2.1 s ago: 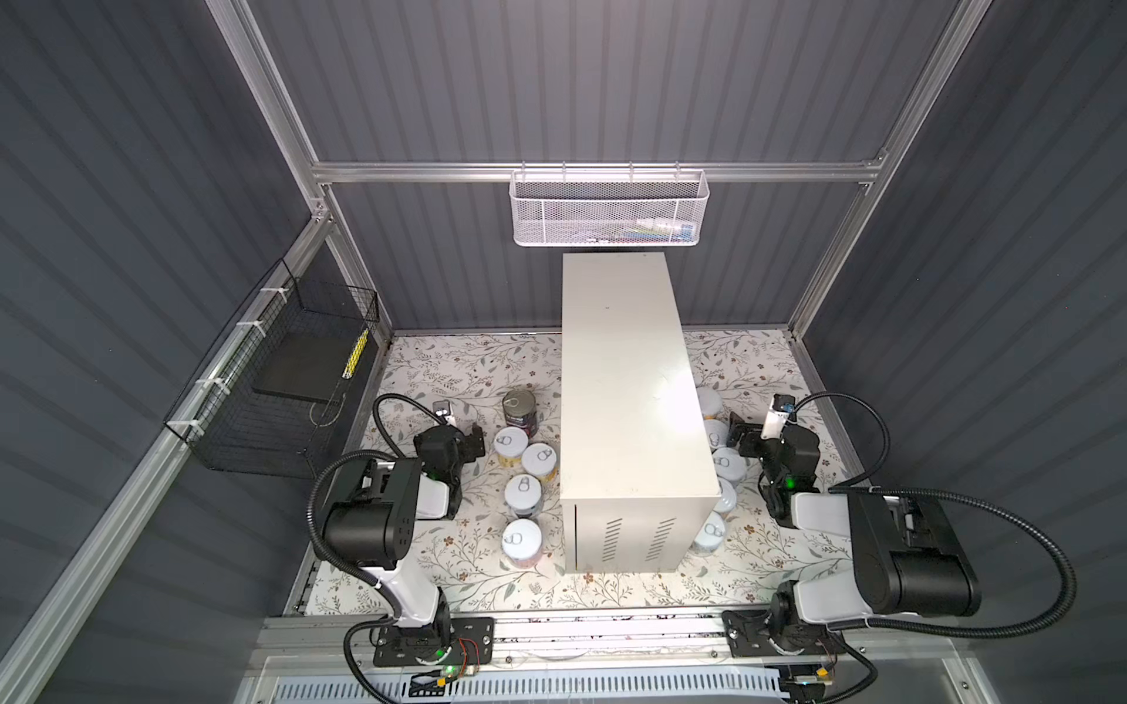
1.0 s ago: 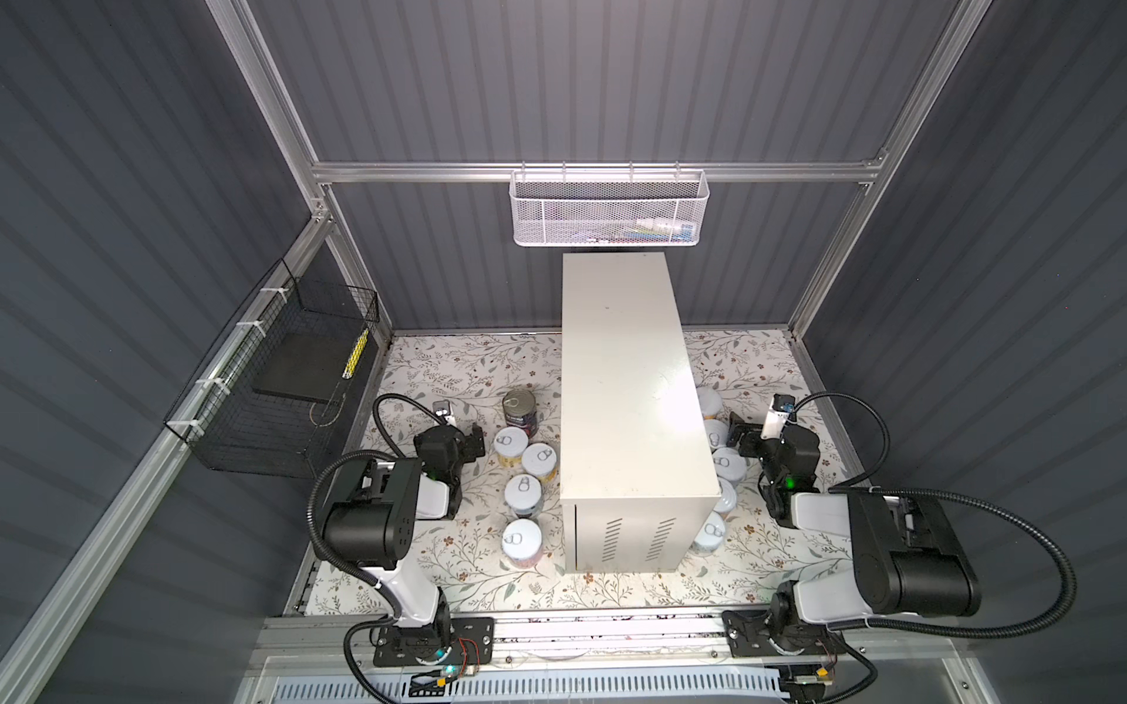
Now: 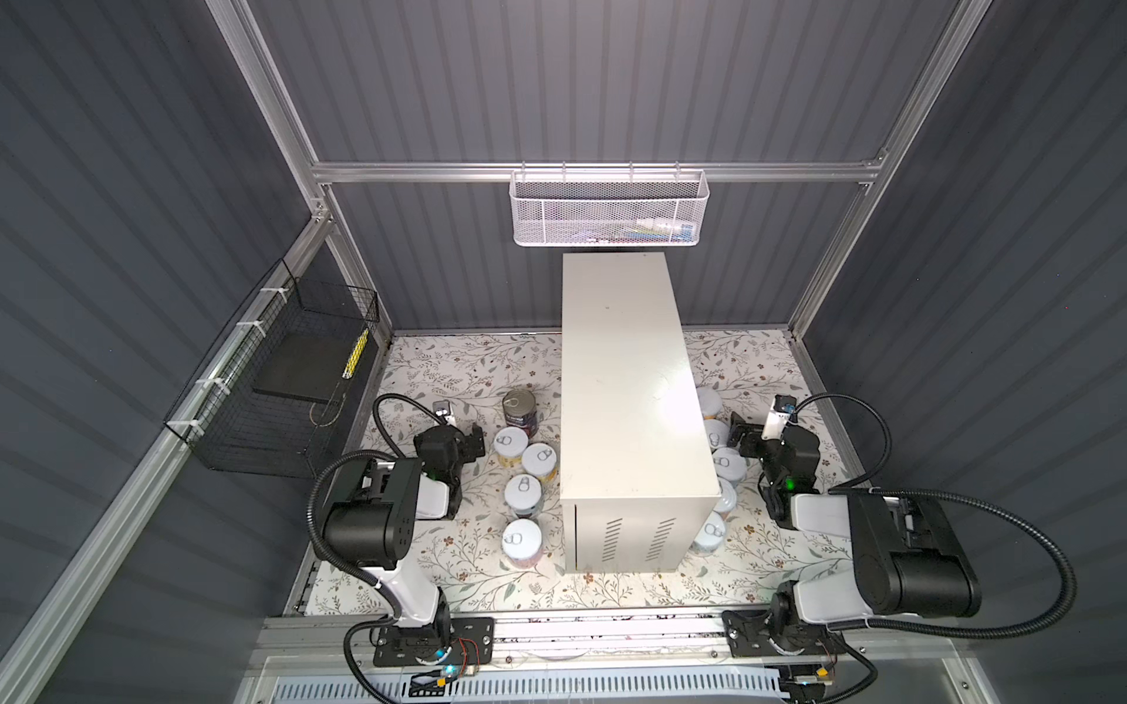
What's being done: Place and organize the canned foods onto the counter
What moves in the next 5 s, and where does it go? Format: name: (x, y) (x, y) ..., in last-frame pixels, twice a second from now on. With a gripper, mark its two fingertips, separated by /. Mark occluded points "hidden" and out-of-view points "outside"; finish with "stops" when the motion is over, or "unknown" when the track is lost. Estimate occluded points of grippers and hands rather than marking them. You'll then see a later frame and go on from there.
robot's left gripper: (433, 430)/(474, 426) (431, 431)/(473, 425) (431, 413)/(475, 403) (459, 470)/(504, 458) (480, 516)/(525, 503) (497, 531)/(544, 525) (507, 547)/(554, 547) (503, 542)/(545, 538) (504, 538)/(543, 533) (497, 546)/(536, 541) (498, 545)/(535, 540)
robot's right gripper: (736, 410)/(778, 413) (798, 366)/(847, 387) (769, 399)/(812, 420) (752, 411)/(794, 430) (740, 413)/(781, 431) (739, 413)/(780, 429) (740, 412)/(781, 429) (734, 414)/(775, 430) (709, 428)/(752, 438) (693, 436)/(738, 445) (690, 430)/(736, 438)

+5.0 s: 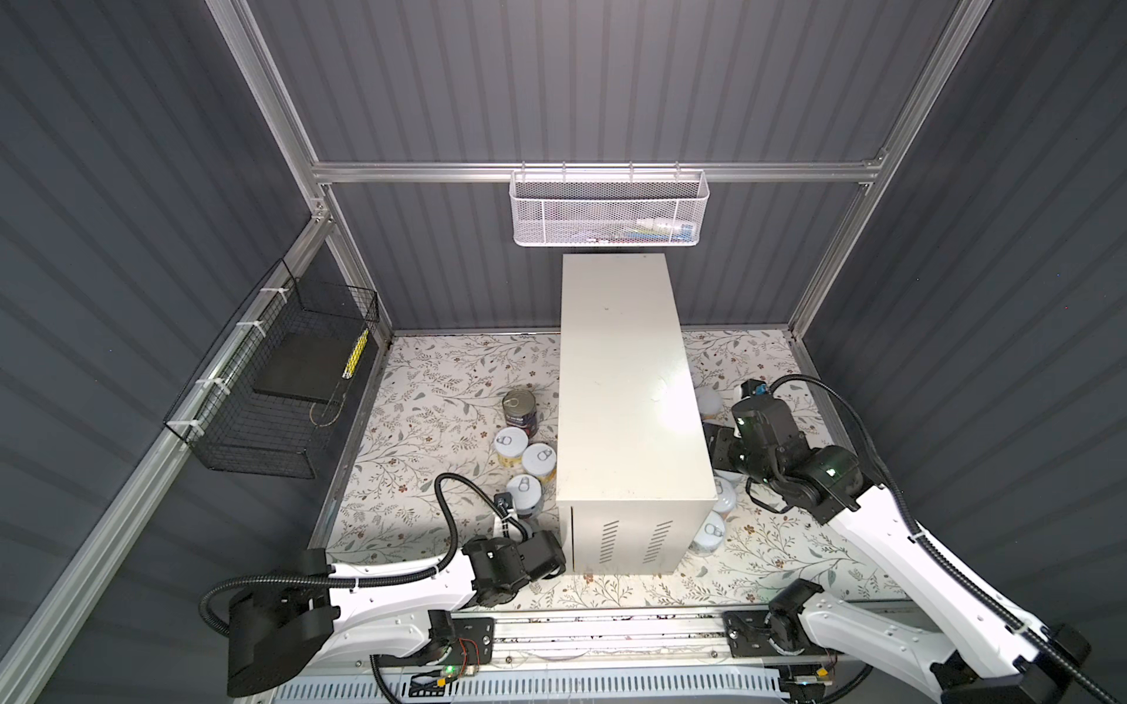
pink-labelled can: hidden hidden hidden (482, 329) (521, 312) (578, 308) (608, 329) (609, 329) (603, 326) (599, 307) (593, 280)
robot's left gripper: (498, 545)/(535, 540) (493, 543)/(529, 539) (464, 476)/(505, 469) (443, 388)/(484, 384) (485, 295)/(527, 298) (571, 311)/(611, 325) (583, 329)/(620, 344) (586, 326)/(631, 344) (572, 331)/(611, 345) (576, 318)/(606, 327) (569, 286)/(596, 292)
robot's right gripper: (690, 430)/(736, 438) (711, 429)/(759, 438) (720, 428)/(768, 438) (729, 425)/(776, 436) (729, 425)/(776, 435) (732, 425)/(780, 436) (738, 410)/(787, 421) (739, 410)/(787, 421) (739, 411)/(787, 421) (738, 409)/(785, 419) (729, 407)/(775, 417)

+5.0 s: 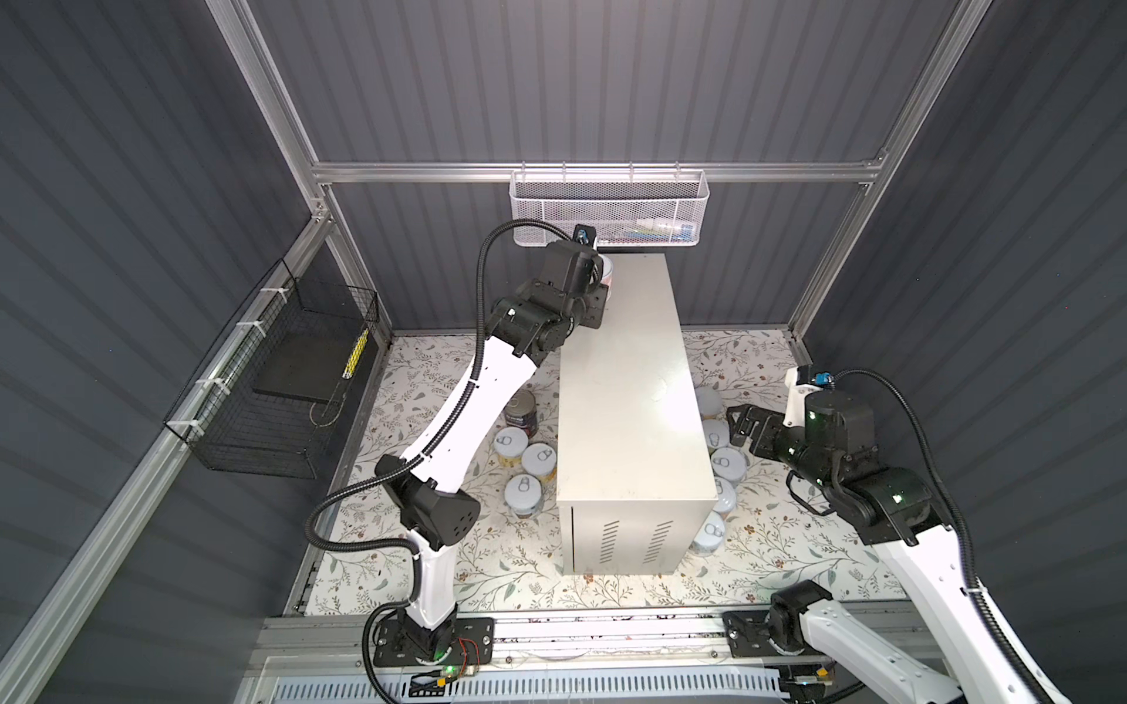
pink-labelled can: (593, 280) (590, 262) (586, 257) stops
robot's left gripper: (569, 286)/(596, 292) (566, 277)/(593, 282) (565, 268)/(591, 272) (563, 264)/(591, 270) (535, 254)/(576, 266) (524, 253)/(562, 261) (528, 252)/(566, 258) (535, 254)/(573, 261) (472, 284)/(526, 292) (464, 431)/(513, 435) (487, 450)/(531, 451)
robot's right gripper: (729, 407)/(775, 417) (717, 400)/(762, 410) (711, 392)/(755, 402) (711, 388)/(756, 397) (721, 405)/(767, 416) (736, 399)/(783, 412) (739, 401)/(788, 413) (746, 405)/(795, 418) (737, 444)/(785, 457) (706, 503)/(748, 519) (686, 499)/(724, 523)

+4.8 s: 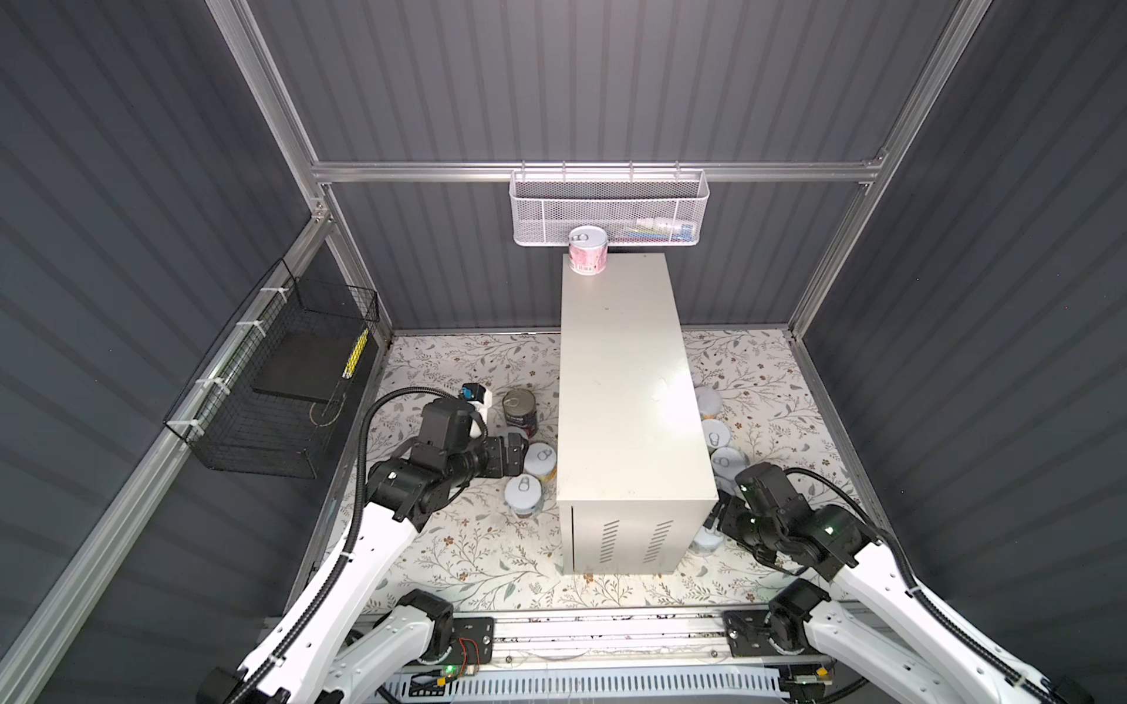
light blue-labelled can: (706, 532) (705, 534) (705, 536) (706, 537) hidden hidden (742, 383) (685, 350) (659, 352) stops
robot's right gripper: (695, 505)/(733, 528) (680, 508)/(719, 529) (685, 518)/(723, 535) (685, 525)/(718, 540) (691, 524)/(723, 538) (727, 460)/(767, 465) (715, 370)/(750, 364) (665, 349)/(696, 339) (639, 353)/(669, 341) (626, 346)/(661, 333) (644, 329)/(683, 313)

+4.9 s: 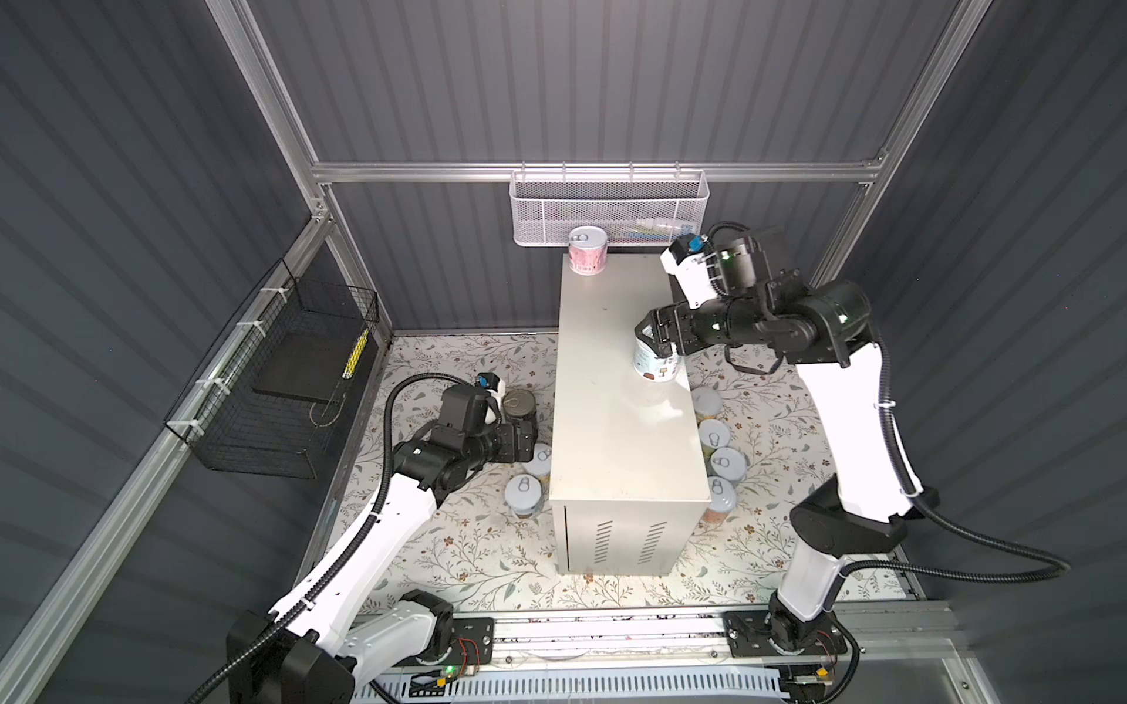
light blue-labelled can: (657, 356) (658, 350) (655, 328) (650, 299) (645, 271) (640, 264) (634, 256) stops
robot's left gripper: (492, 432)/(536, 433) (492, 433)/(536, 434) (497, 430)/(539, 432) (499, 429)/(541, 431) (500, 429)/(542, 430) (500, 430)/(542, 431) (499, 438)/(541, 438) (489, 454)/(532, 454) (487, 463)/(529, 462) (507, 451)/(549, 454) (513, 452)/(554, 455)
robot's right gripper: (635, 330)/(673, 316) (662, 360)/(686, 351) (651, 355)/(676, 349) (643, 313)/(668, 310) (637, 279)/(662, 277) (625, 261)/(648, 260) (626, 259)/(648, 259) (640, 260)/(664, 259) (727, 358)/(753, 352) (720, 490)/(739, 481) (713, 540)/(727, 529)

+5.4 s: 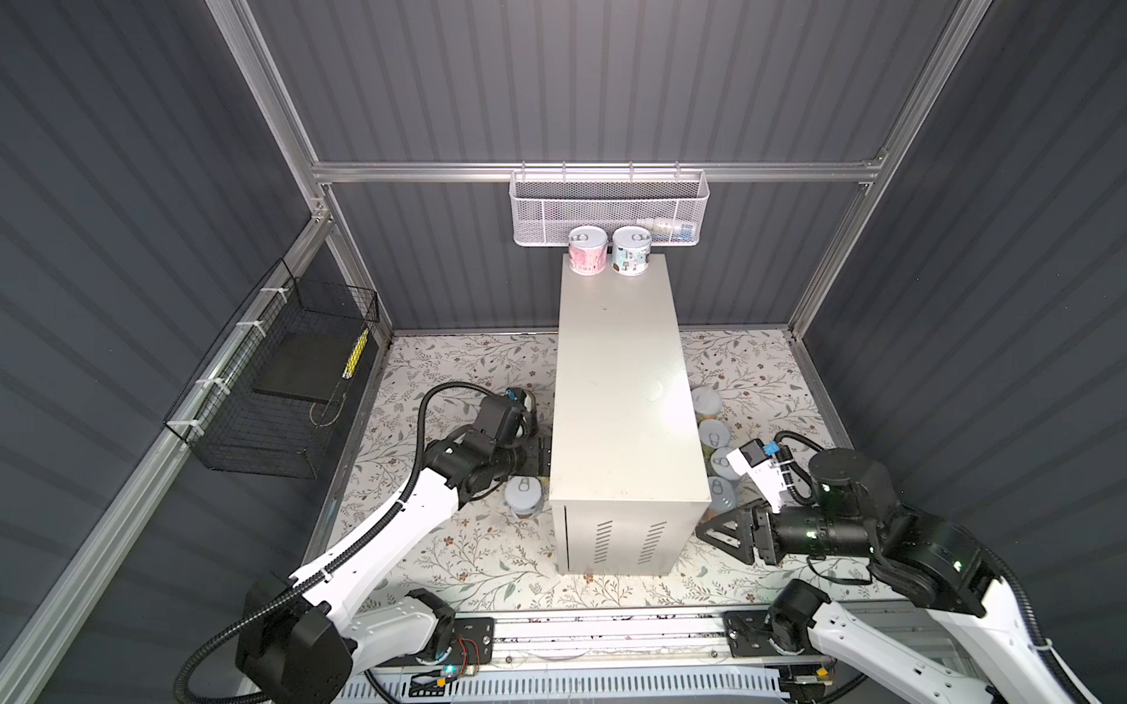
robot's left gripper: (517, 450)/(558, 453) (519, 451)/(560, 452) (522, 450)/(563, 452) (525, 445)/(566, 447) (516, 440)/(562, 442) (491, 432)/(540, 437) (477, 472)/(526, 474) (493, 490)/(539, 489) (499, 497)/(543, 495) stops
robot's right gripper: (693, 527)/(705, 518) (688, 513)/(701, 506) (684, 509)/(700, 502) (678, 500)/(695, 494) (673, 496)/(692, 490) (709, 491)/(740, 486) (750, 481)/(790, 494) (721, 470)/(768, 482) (710, 461)/(754, 473) (699, 452)/(742, 462) (691, 451)/(733, 460)

